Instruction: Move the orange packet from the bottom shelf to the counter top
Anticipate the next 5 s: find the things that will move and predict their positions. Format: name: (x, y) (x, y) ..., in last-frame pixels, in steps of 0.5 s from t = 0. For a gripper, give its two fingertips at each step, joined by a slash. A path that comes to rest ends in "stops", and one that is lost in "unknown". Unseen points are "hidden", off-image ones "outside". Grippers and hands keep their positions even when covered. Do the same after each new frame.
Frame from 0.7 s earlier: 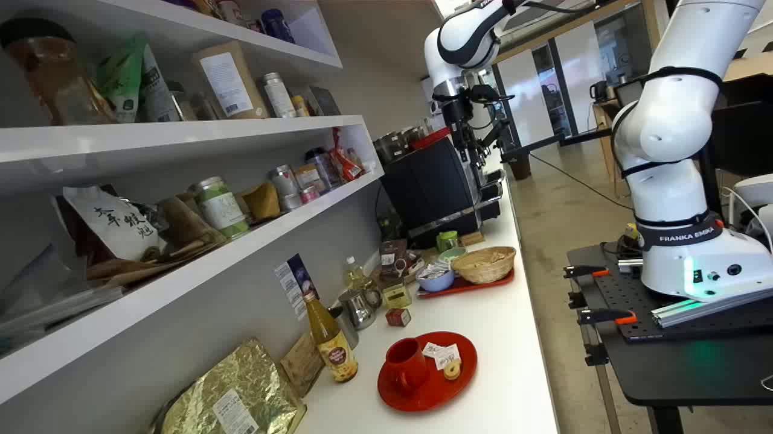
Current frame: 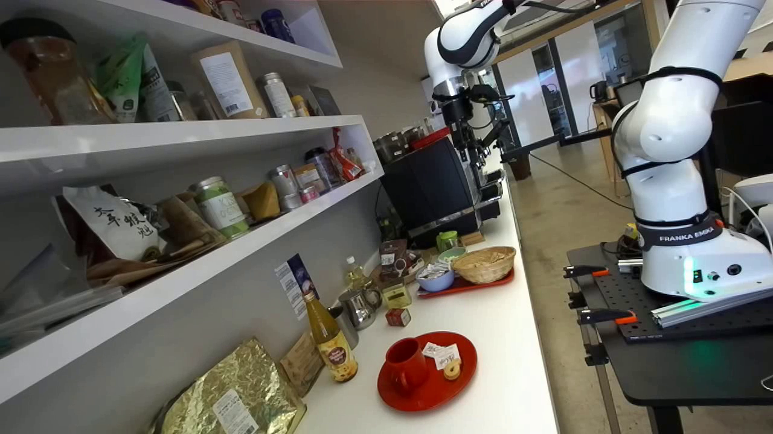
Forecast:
orange Tim Hortons packet: (344, 160) (344, 160) (344, 160) (344, 160) (344, 160) (344, 160) (344, 160) (345, 160) (348, 158) (351, 157) (360, 165)
gripper: (474, 163)/(467, 165) (466, 164)/(458, 168) (430, 167)/(420, 177) (395, 170)/(384, 180) (372, 160)/(361, 170) (359, 153)/(347, 163) (353, 157)/(340, 167) (342, 164)/(335, 169) (341, 165)/(340, 165) (346, 163)/(345, 163) (354, 165)/(353, 165)

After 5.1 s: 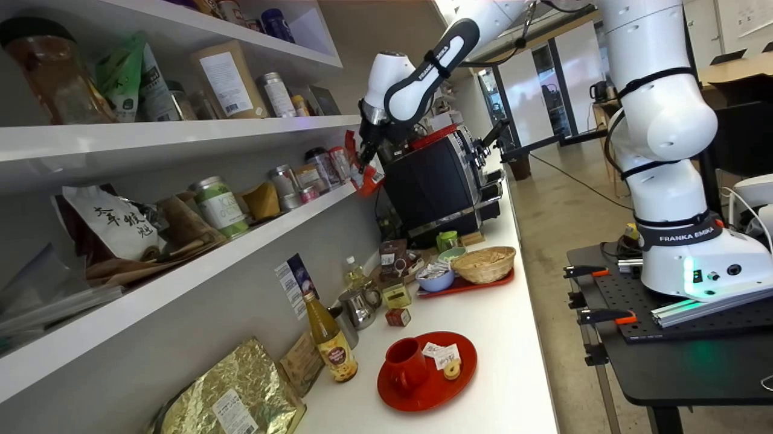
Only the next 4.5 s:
orange Tim Hortons packet: (364, 169) (370, 226) (355, 299) (339, 372) (336, 410) (334, 424) stops
gripper: (360, 173)/(360, 174) (373, 231)/(373, 231) (376, 321)/(376, 322) (351, 385)/(351, 385) (345, 421)/(345, 422) outside outside outside (402, 389)/(413, 414) (413, 300)/(420, 308)

